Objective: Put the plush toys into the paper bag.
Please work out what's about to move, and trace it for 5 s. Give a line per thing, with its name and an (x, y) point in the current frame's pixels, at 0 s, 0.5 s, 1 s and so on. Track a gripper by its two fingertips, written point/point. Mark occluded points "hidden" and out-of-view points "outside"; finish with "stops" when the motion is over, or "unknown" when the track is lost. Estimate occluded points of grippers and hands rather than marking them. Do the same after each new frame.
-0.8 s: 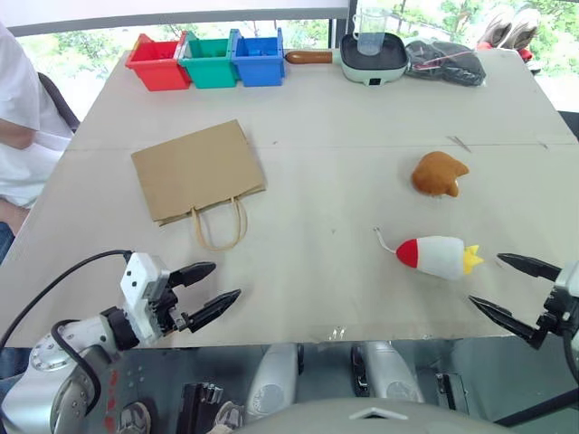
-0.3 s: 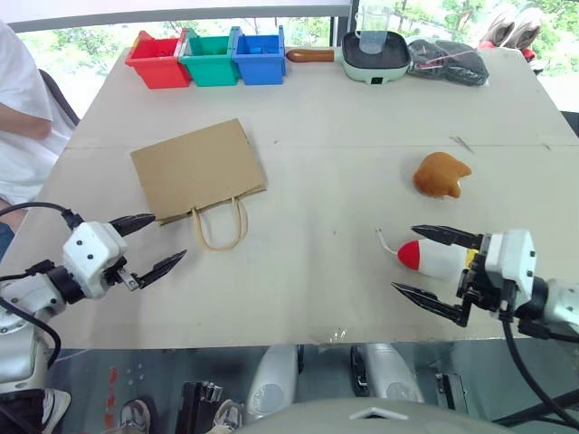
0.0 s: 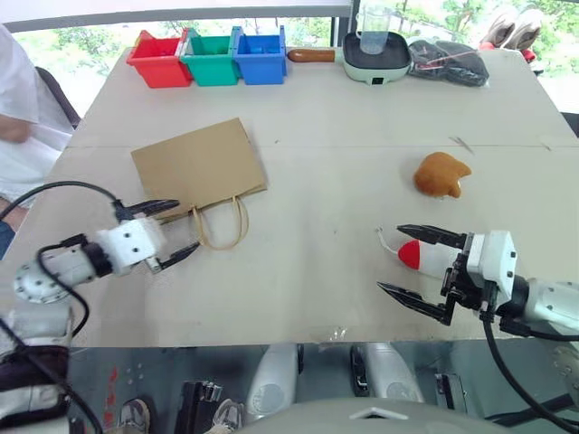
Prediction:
brown paper bag: (199, 173) (206, 174) (227, 180) (248, 186) (262, 189) (266, 195) (263, 194) (267, 196) (272, 193) (277, 187) (285, 188)
white and red rocket plush: (439, 257) (439, 257) (439, 257) (439, 257) (439, 257) (440, 256) (399, 208) hidden hidden (280, 184) (285, 189)
brown plush toy: (439, 175) (439, 175) (439, 175) (439, 175) (439, 175) (439, 175) (439, 175) (439, 175) (437, 173) (435, 172) (419, 118)
left gripper: (180, 203)/(201, 242) (250, 208)/(248, 215) (252, 172)/(252, 179) (255, 137)/(256, 143) (259, 119)/(261, 125) (273, 139)/(275, 144) (277, 132)/(279, 138) (293, 132)/(295, 137) (290, 115)/(292, 120) (271, 84)/(275, 90) (265, 92)/(268, 98)
right gripper: (396, 228)/(376, 283) (382, 226)/(372, 243) (345, 220)/(337, 235) (309, 214)/(302, 228) (299, 189)/(287, 209) (413, 230)/(397, 255) (397, 205)/(385, 221) (306, 204)/(300, 216) (313, 195)/(311, 206) (393, 172)/(392, 186) (415, 110)/(408, 125)

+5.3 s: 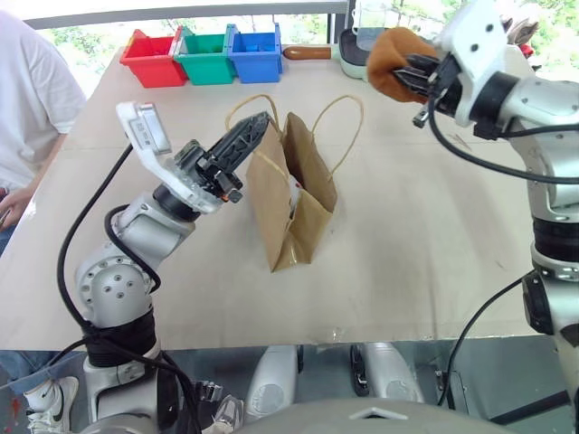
brown paper bag: (290, 192) (288, 192) (294, 190) (289, 192) (291, 192) (288, 192) (290, 188) (310, 167) (315, 171) (319, 156) (335, 151)
brown plush toy: (404, 64) (348, 67) (314, 123) (304, 169) (309, 186) (305, 188) (304, 184) (319, 165) (322, 169) (318, 151) (332, 142)
left gripper: (266, 112)/(269, 118) (266, 106)/(269, 112) (263, 97)/(267, 102) (256, 96)/(259, 101) (242, 102)/(246, 107) (237, 101)/(241, 106) (240, 98)/(243, 103) (258, 88)/(260, 92) (221, 151)/(240, 169) (280, 187)/(312, 206) (285, 176)/(308, 189)
right gripper: (405, 57)/(393, 72) (349, 63)/(341, 81) (314, 121)/(312, 138) (335, 147)/(331, 166) (389, 123)/(373, 149) (383, 145)/(372, 160) (344, 150)/(341, 155) (349, 112)/(346, 119) (406, 175)/(396, 196) (317, 191)/(314, 197) (348, 198)/(337, 220)

